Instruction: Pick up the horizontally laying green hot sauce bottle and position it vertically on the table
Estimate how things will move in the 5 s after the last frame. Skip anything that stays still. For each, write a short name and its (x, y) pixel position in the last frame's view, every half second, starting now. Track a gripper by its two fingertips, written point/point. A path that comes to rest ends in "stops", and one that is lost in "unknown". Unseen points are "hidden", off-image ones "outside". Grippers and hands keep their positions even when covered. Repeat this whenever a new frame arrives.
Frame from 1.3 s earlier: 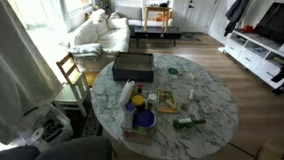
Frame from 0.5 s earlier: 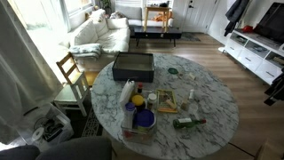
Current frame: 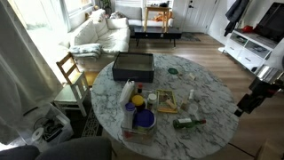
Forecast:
gripper: (247, 113)/(238, 116) (236, 119)/(223, 119) (236, 120)/(221, 118) (229, 124)/(212, 116) (223, 125)/(207, 115) (215, 125)/(200, 113) (214, 124)/(200, 113) (209, 123)/(201, 116) (208, 124)/(200, 116) (204, 124)/(200, 120) (204, 125)/(200, 122)

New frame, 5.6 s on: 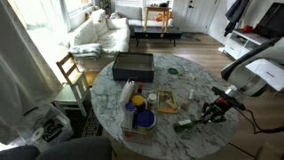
green hot sauce bottle: (187, 125) (193, 118) (201, 114) (206, 112) (209, 109) (209, 105) (209, 102) stops
gripper: (204, 124)/(201, 121) (210, 116)/(207, 112) (218, 107)/(214, 104) (222, 102)/(217, 99) (221, 100)/(216, 97) (220, 100)/(214, 96) (226, 99)/(211, 89) (229, 92)/(214, 81) (219, 91)/(206, 82) (215, 90)/(202, 82) (216, 91)/(203, 86)

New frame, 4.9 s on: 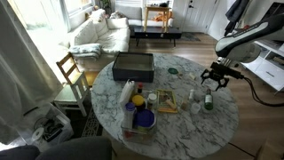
green hot sauce bottle: (209, 101) (208, 101) (208, 101) (208, 101) (208, 101) (206, 97) (203, 89) (200, 82) (200, 81) (203, 79) (206, 81)
gripper: (216, 91)/(203, 85) (215, 92)/(203, 88) (213, 93)/(208, 91) (216, 94)/(207, 91) (215, 95)/(208, 93) (212, 93)/(208, 92) (210, 81)/(206, 79) (207, 74)/(204, 73) (207, 73)/(204, 71) (210, 70)/(206, 69) (213, 72)/(210, 72)

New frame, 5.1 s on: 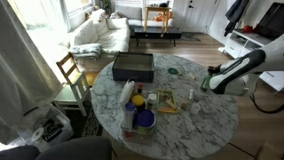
gripper: (213, 73)/(209, 72) (214, 73)/(210, 72) (218, 74)/(208, 72) (217, 78)/(205, 76) (213, 81)/(201, 78) (213, 85)/(201, 82) (212, 89)/(200, 86) (213, 92)/(201, 89) (211, 95)/(198, 91) (223, 87)/(210, 82) (232, 83)/(217, 78)

